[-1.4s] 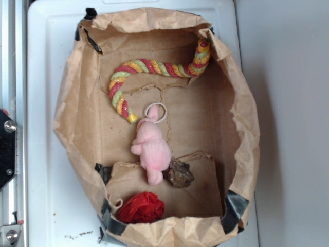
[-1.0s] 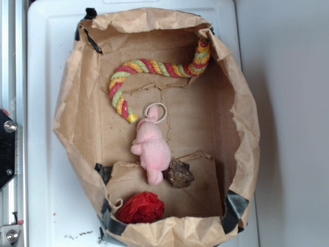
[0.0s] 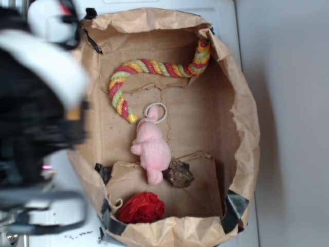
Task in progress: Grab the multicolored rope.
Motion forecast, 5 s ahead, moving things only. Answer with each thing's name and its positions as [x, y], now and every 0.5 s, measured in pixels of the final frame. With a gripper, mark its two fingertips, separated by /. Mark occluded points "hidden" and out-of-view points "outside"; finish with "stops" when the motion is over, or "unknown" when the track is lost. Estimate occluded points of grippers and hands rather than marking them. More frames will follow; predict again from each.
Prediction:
black robot gripper: [41, 144]/[57, 105] [95, 140]/[111, 102] [149, 136]/[166, 99] [172, 125]/[188, 89] [170, 121]/[188, 85] [170, 126]/[185, 89] [180, 137]/[185, 97] [203, 132]/[201, 92] [208, 133]/[206, 93] [203, 134]/[200, 94] [196, 132]/[193, 92]

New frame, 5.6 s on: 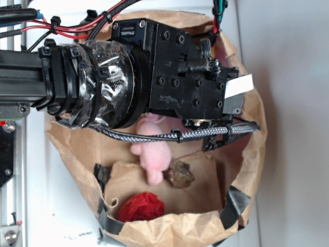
multicolored twisted rope: [155, 74] [155, 74] [155, 74] [155, 74] [155, 74] [155, 74] [157, 76] [158, 77] [158, 79] stops
black robot gripper: [202, 126]/[196, 87] [203, 119]/[194, 81] [203, 111]/[190, 74] [193, 107]/[178, 70] [158, 101]/[141, 64] [166, 96]/[149, 60] [175, 97]/[161, 61] [184, 98]/[172, 62] [189, 96]/[180, 64] [193, 93]/[189, 71] [188, 91]/[186, 74]

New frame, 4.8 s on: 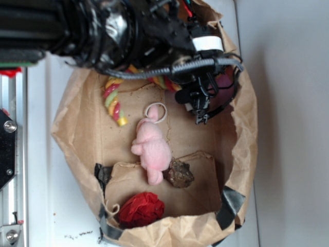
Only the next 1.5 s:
multicolored twisted rope: [159, 81] [157, 81] [156, 80] [149, 77]
black robot gripper: [192, 93]/[190, 76] [182, 88]/[181, 72] [171, 84]/[169, 68] [156, 84]/[151, 68]

